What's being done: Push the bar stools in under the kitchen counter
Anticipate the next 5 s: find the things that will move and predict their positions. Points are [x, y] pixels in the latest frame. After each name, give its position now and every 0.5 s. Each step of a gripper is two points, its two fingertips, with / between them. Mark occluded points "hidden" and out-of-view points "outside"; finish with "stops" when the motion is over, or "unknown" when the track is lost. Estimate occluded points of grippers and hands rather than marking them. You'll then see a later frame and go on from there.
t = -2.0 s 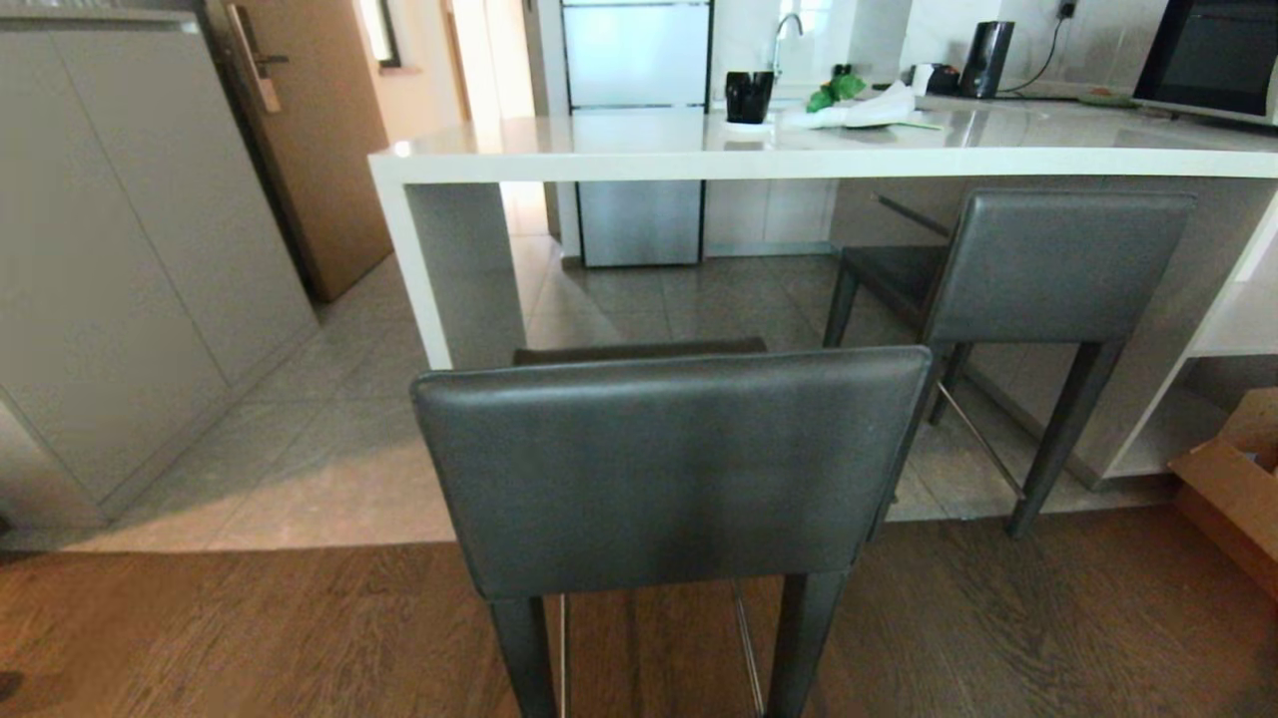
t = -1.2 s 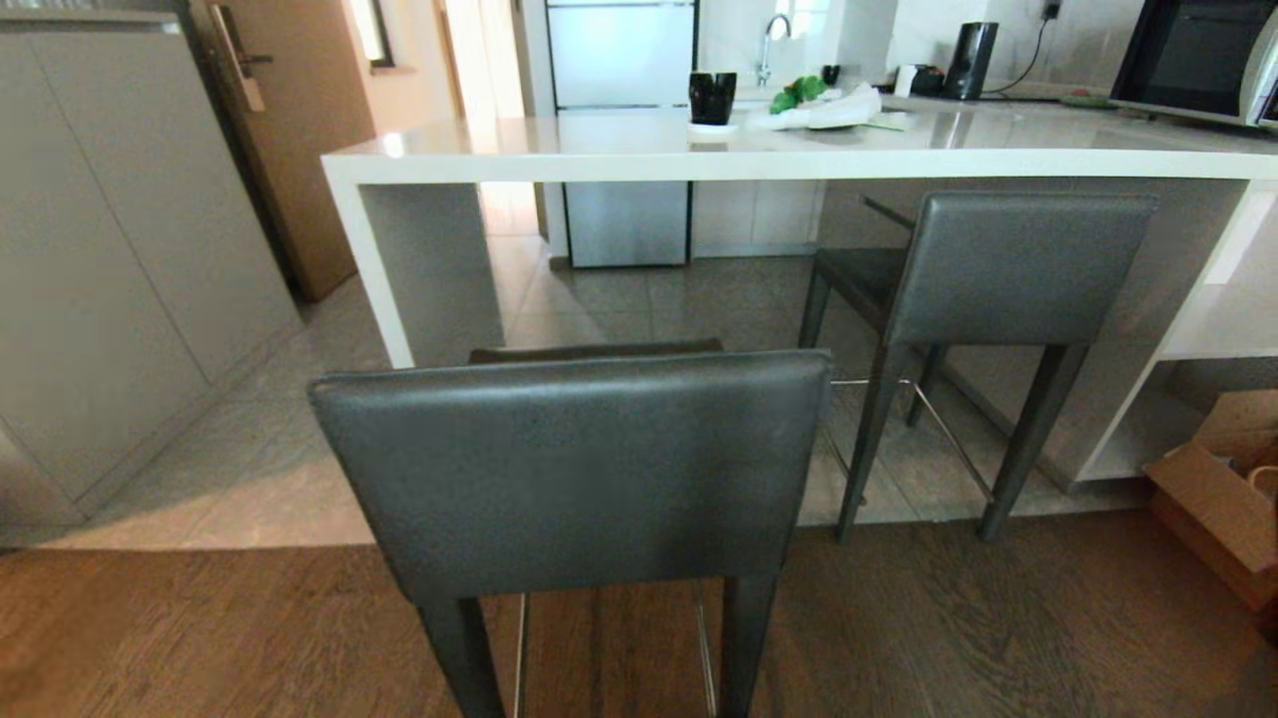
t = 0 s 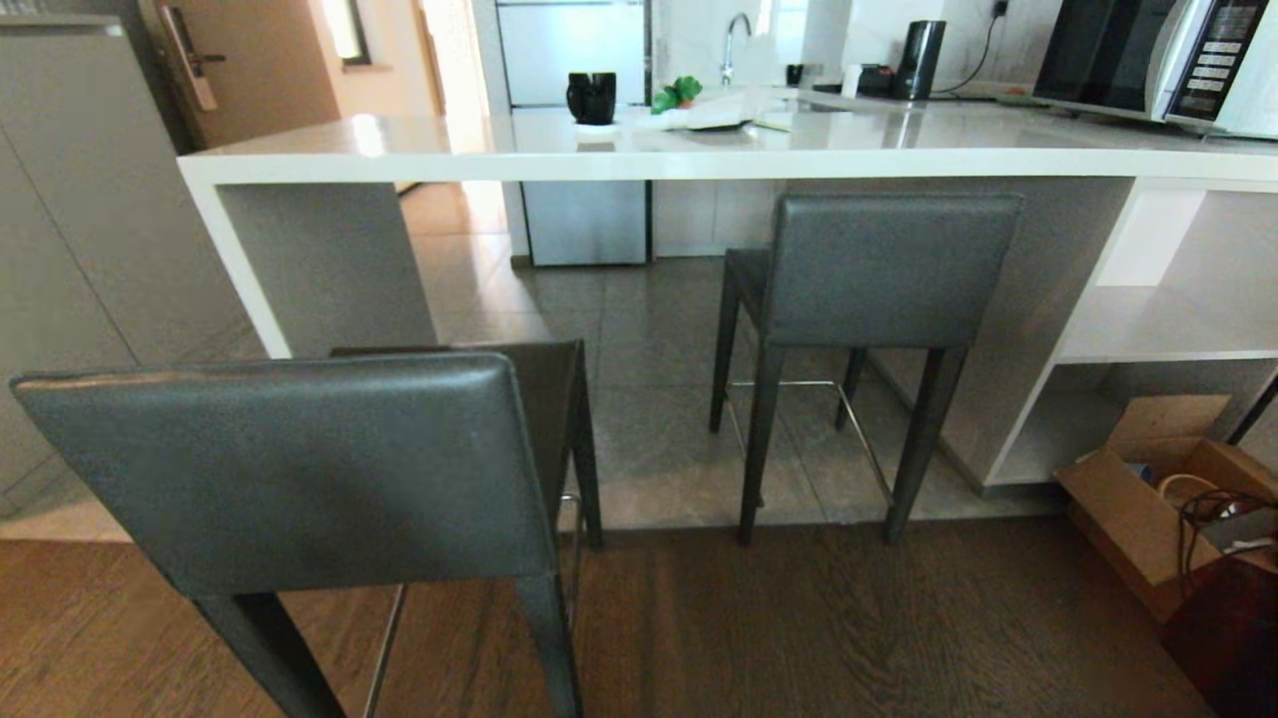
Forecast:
dark grey leather bar stool: [861, 331] [812, 333] [761, 334] [709, 335] [670, 338] [675, 358] [681, 379] [687, 403] [700, 447] [717, 488] [730, 513]

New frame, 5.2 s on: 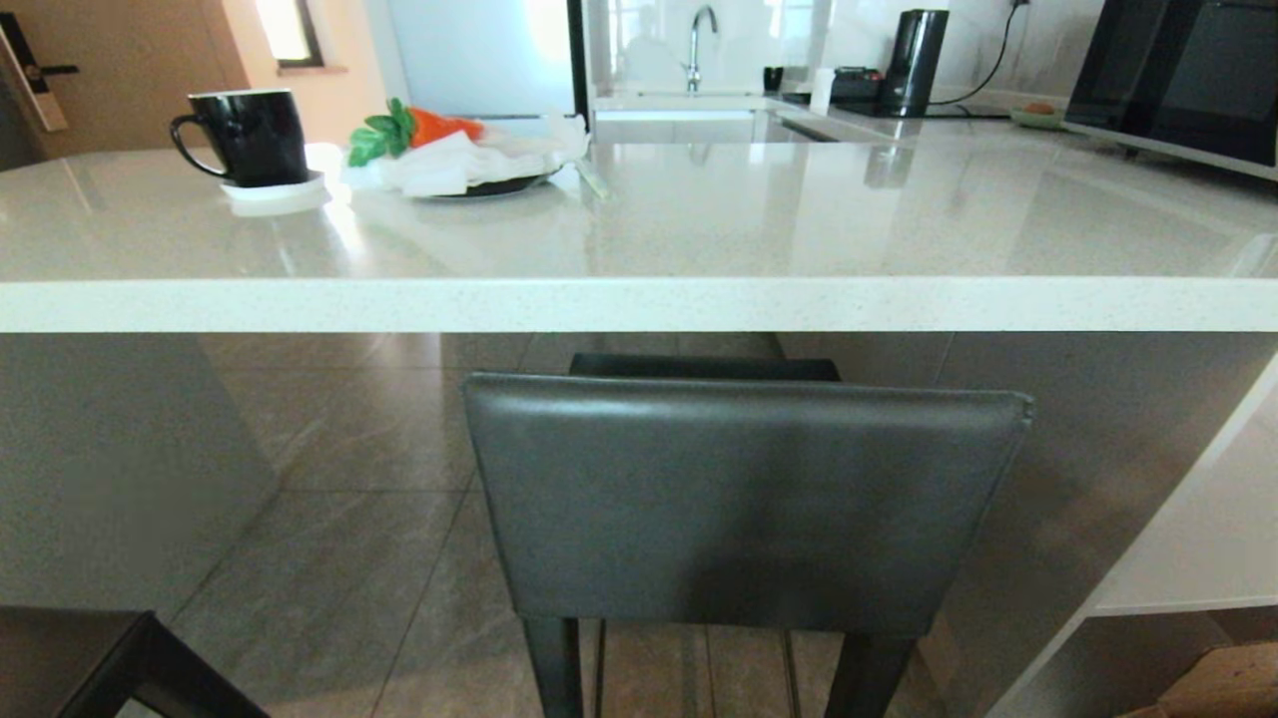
robot's left gripper: outside outside outside outside outside [12, 686]/outside [222, 589]/[283, 657] [285, 552]/[351, 601] [288, 554]/[356, 593] [311, 559]/[373, 606] [358, 519]/[414, 567]
robot's right gripper: outside outside outside outside outside outside [1197, 643]/[1198, 641] [1140, 537]/[1142, 537] outside [1253, 514]/[1255, 515] [1104, 526]/[1104, 524]

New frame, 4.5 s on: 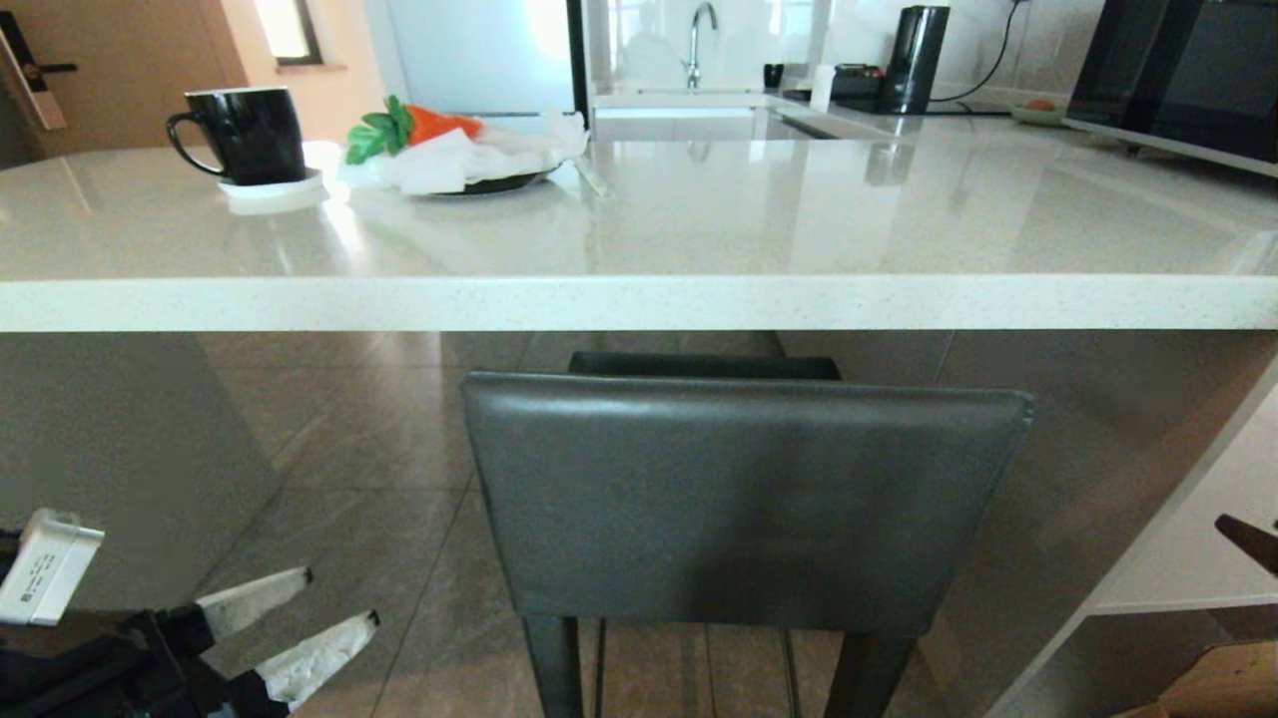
robot's left gripper: [314, 557]/[375, 605] [362, 515]/[418, 563] [431, 505]/[480, 566] [452, 514]/[502, 564] [469, 466]/[515, 517] [499, 466]/[544, 521] [512, 463]/[557, 520] [517, 459]/[562, 514] [528, 460]/[572, 518] [550, 469]/[596, 535] [556, 472]/[603, 540]
robot's right gripper: [1242, 516]/[1244, 516] [1096, 525]/[1097, 524] [1051, 510]/[1050, 508] [1016, 496]/[1016, 493] [989, 514]/[988, 511] [949, 518]/[948, 515] [914, 537]/[912, 534] [906, 542]/[904, 538] [901, 518]/[899, 515] stops

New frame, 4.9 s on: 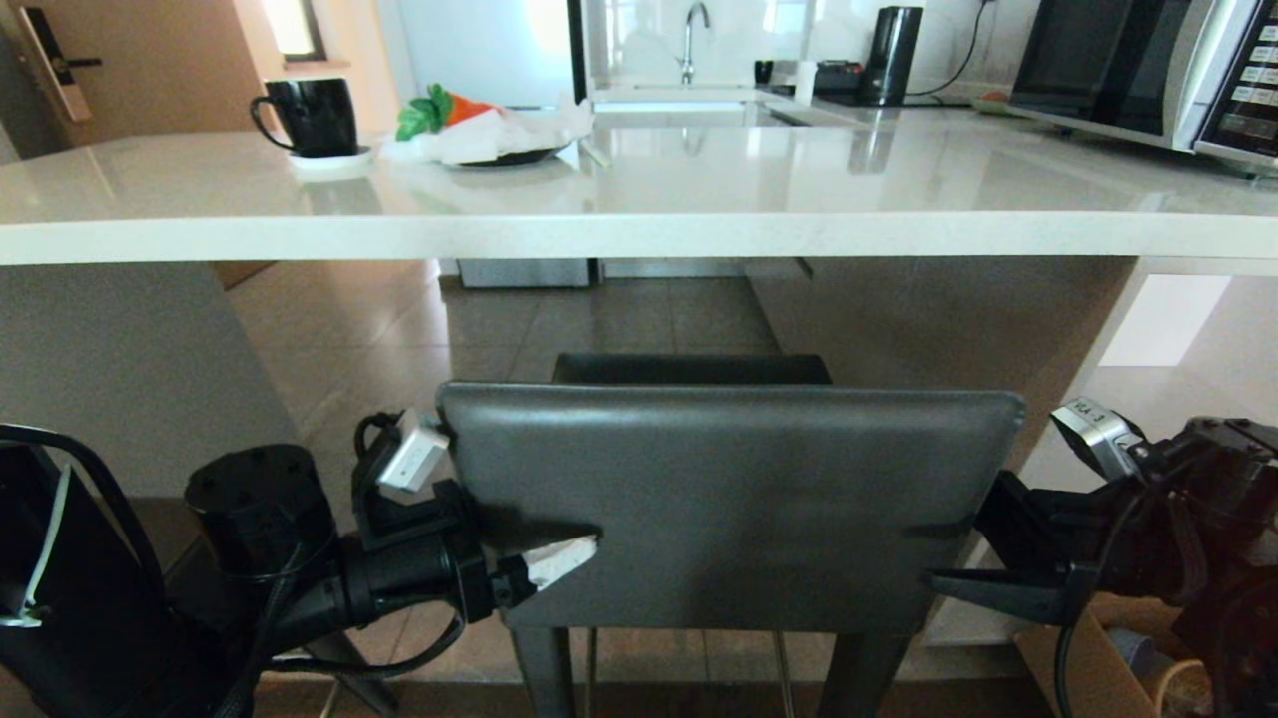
robot's left gripper: [557, 471]/[603, 539] [555, 474]/[601, 544] [552, 475]/[598, 546] [552, 472]/[598, 543] [544, 471]/[590, 539] [455, 475]/[499, 527] [362, 458]/[421, 499] [271, 359]/[384, 359] [130, 312]/[277, 283] outside/[5, 288] outside
robot's right gripper: [897, 523]/[895, 520] [897, 525]/[896, 522] [898, 526]/[897, 523] [899, 529]/[898, 526] [901, 527]/[900, 524] [970, 494]/[969, 491] [1074, 467]/[1074, 466] [1113, 332]/[1116, 332] [1230, 206]/[1232, 206] outside outside

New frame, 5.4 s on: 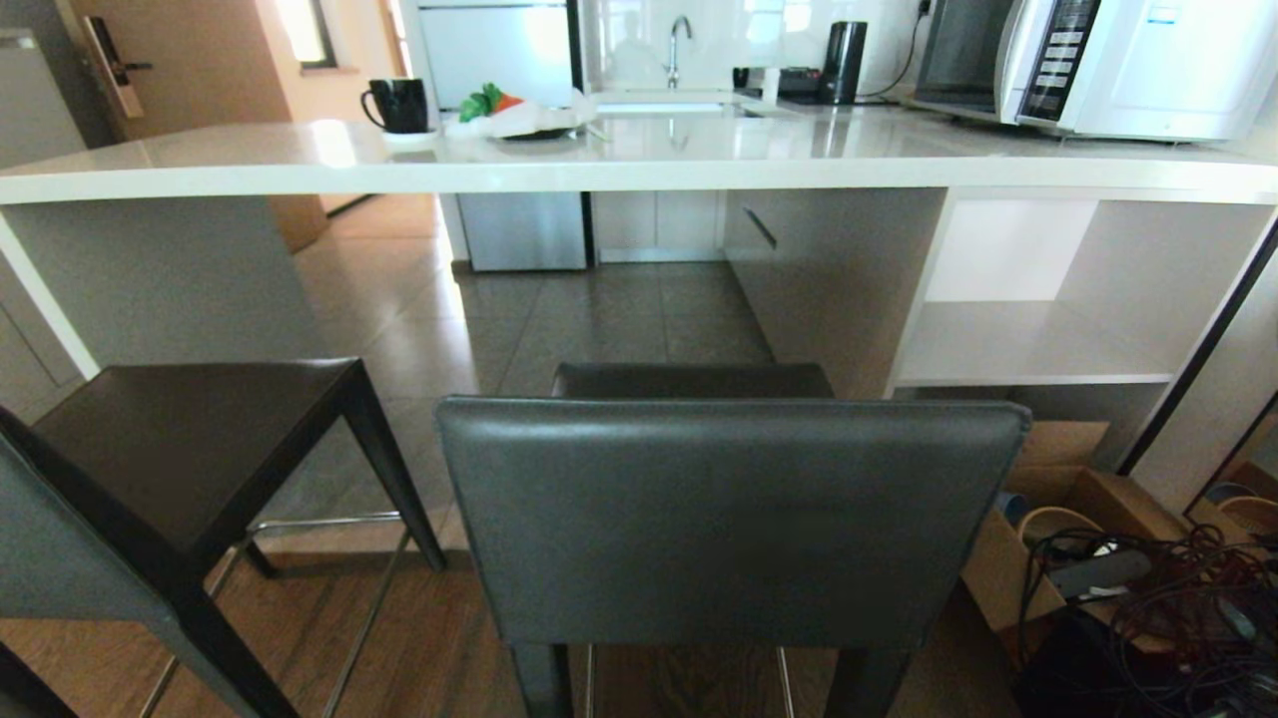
robot's left gripper: outside outside/[20, 645] outside/[57, 675] outside outside outside outside outside outside stops

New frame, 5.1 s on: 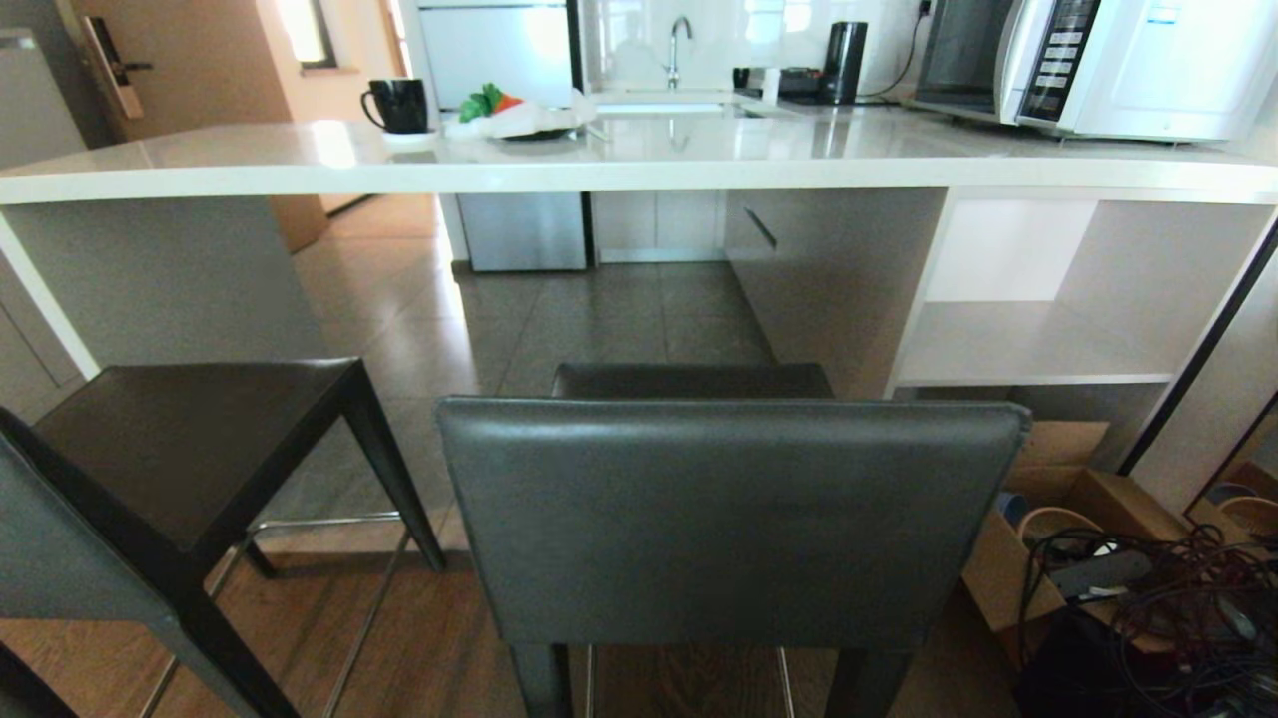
dark grey leather bar stool: [725, 534] [715, 513] [717, 501] [772, 502] [877, 501] [961, 500] [1023, 499] [1082, 499] [1133, 498] [1164, 497] [1181, 496]

